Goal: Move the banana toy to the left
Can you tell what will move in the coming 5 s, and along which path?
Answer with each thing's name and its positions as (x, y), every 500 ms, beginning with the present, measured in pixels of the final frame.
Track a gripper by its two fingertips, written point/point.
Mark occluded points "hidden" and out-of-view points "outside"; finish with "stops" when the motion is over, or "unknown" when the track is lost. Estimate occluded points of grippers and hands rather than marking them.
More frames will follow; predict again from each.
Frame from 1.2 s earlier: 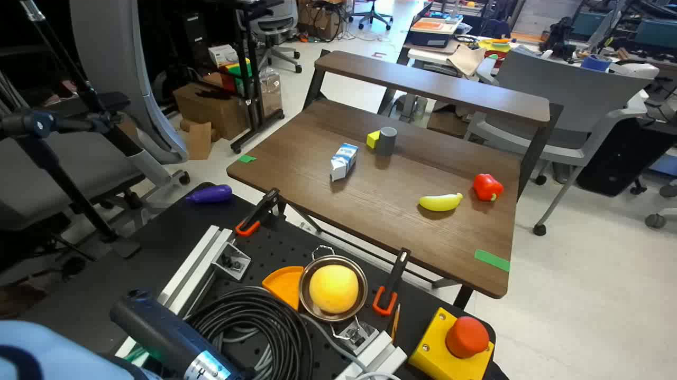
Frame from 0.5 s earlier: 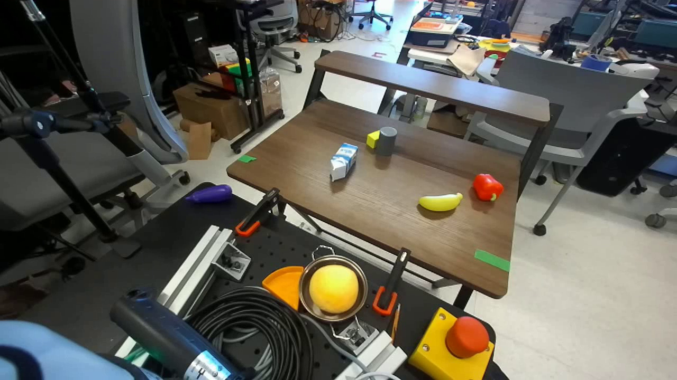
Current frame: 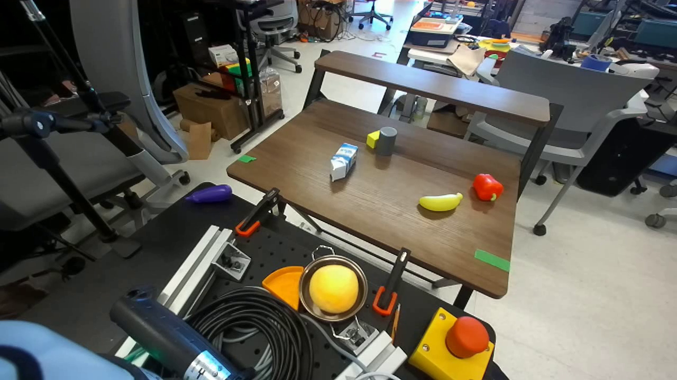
yellow banana toy: (440, 202) (440, 202) (440, 202) (440, 202) (440, 202) (440, 202) (439, 200) (437, 196) (435, 192) (427, 160) (413, 121)
gripper: outside outside (473, 65)/(424, 39) (458, 151)/(428, 122) (440, 173)/(424, 149) (454, 193)/(440, 171) (441, 204)/(430, 186) (440, 208)/(432, 194) (442, 208)/(438, 203) (445, 177)/(440, 172) (426, 130)/(419, 127)

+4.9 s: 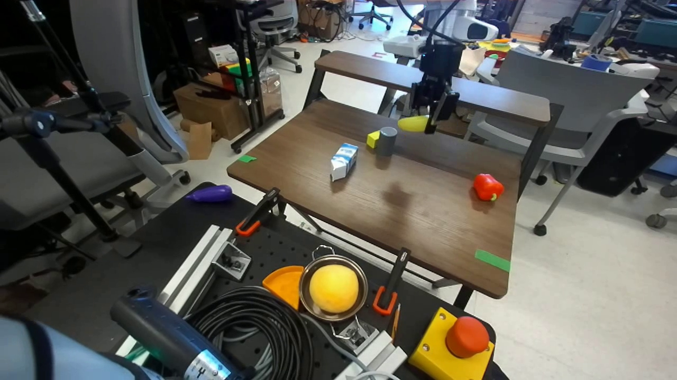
yellow banana toy: (418, 123) (379, 106) (366, 107) (354, 109) (343, 112) (342, 118) (340, 125) (340, 130) stops
gripper: (430, 135)/(424, 132) (393, 113)/(386, 111) (371, 112)/(364, 112) (365, 114)/(357, 115) (357, 116)/(349, 116) (353, 125)/(345, 126) (352, 132)/(344, 133) (353, 132)/(344, 133) (361, 123)/(337, 126) (363, 113)/(336, 117) (364, 105)/(337, 108)

